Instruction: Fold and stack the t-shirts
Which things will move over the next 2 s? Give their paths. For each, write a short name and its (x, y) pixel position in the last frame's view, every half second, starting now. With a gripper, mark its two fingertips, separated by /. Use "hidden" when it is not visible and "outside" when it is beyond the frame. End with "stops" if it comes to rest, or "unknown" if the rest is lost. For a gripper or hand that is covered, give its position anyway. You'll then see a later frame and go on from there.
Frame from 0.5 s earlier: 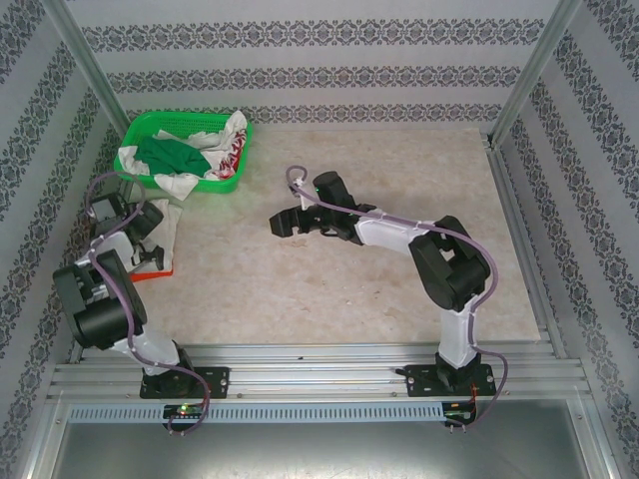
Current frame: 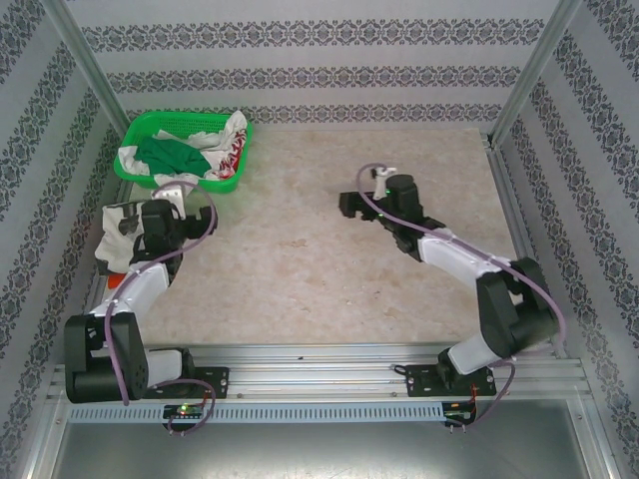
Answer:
left gripper: (169, 213)/(215, 214) (173, 233)/(219, 233) (179, 231)/(225, 231) (185, 230)/(231, 230) (185, 229)/(231, 229)
right gripper: (342, 201)/(390, 199) (398, 211)/(449, 209) (406, 218)/(455, 219) (411, 225)/(460, 228) (411, 225)/(460, 228)

